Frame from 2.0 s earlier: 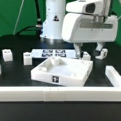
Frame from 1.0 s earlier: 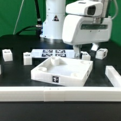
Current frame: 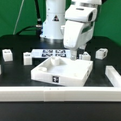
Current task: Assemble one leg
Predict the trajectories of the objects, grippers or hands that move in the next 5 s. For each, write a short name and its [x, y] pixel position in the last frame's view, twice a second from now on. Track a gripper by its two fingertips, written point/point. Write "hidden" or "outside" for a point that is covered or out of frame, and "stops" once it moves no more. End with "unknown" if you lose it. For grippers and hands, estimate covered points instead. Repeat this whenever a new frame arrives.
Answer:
white square tabletop: [64, 71] [63, 71] [62, 71] [61, 71] [61, 71] [64, 72] [67, 73] [73, 75] [79, 76] [81, 77] [83, 78]
gripper: [74, 60]/[80, 55] [69, 64]/[75, 59] [69, 68]/[74, 62] [71, 66]/[72, 64] [71, 65]/[72, 65] [73, 65]/[74, 65] [74, 66]/[74, 66] [74, 67]/[74, 66] [77, 68]/[77, 67] [81, 70]/[81, 69] [81, 70]/[81, 69]

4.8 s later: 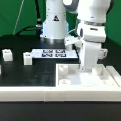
gripper: [82, 70]/[81, 69] [82, 73]/[80, 67] [82, 74]/[79, 66] [81, 60]/[80, 54] [82, 52]/[83, 47] [77, 50]/[88, 48] [85, 49]/[101, 49] [87, 48]/[103, 50] [92, 48]/[105, 50] [90, 48]/[104, 50] [88, 48]/[103, 49]

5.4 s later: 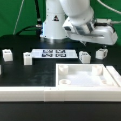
white table leg with tags: [102, 54] [102, 54] [102, 54] [102, 54] [100, 53] [94, 47] [91, 39] [85, 37] [86, 36] [90, 38] [92, 39]
gripper: [90, 46]/[104, 48] [92, 48]/[106, 50] [97, 52]/[111, 54] [100, 53]/[106, 54] [100, 53]/[106, 54] [90, 42]/[97, 43] [90, 38]/[97, 39] [82, 37]/[89, 37] [83, 35]/[91, 34] [84, 36]/[93, 36] [86, 36]/[95, 35]

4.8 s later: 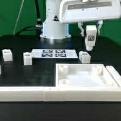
white table leg with tags: [91, 38] [93, 40] [93, 44] [97, 49] [106, 58] [109, 61] [110, 64] [110, 67] [110, 69] [109, 70] [109, 70]
gripper: [86, 36]/[95, 35] [88, 38]/[97, 37] [88, 41]/[97, 41] [93, 48]/[102, 48] [102, 57]/[112, 56] [103, 58]/[113, 58] [104, 62]/[114, 62] [105, 65]/[115, 64] [104, 67]/[113, 67] [100, 68]/[117, 67] [97, 68]/[119, 67]

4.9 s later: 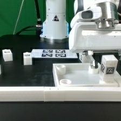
white square tabletop: [81, 77] [81, 77] [81, 77] [81, 77] [82, 77] [82, 77] [85, 77] [86, 77] stops
gripper: [97, 68]/[119, 67] [95, 60]/[118, 59] [95, 65]/[117, 63] [97, 66]/[120, 63] [104, 65]/[114, 64] [104, 64]/[116, 64] [105, 63]/[116, 66] [105, 63]/[113, 67] [103, 61]/[116, 68] [100, 64]/outside [103, 66]/outside

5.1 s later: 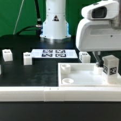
gripper: [103, 67]/outside [104, 68]/outside [108, 67]/[119, 66] [105, 66]/[116, 68] [104, 66]/[113, 69] [105, 65]/[113, 71] [102, 64]/outside [103, 66]/outside [103, 68]/outside [106, 68]/outside [107, 67]/[119, 68]

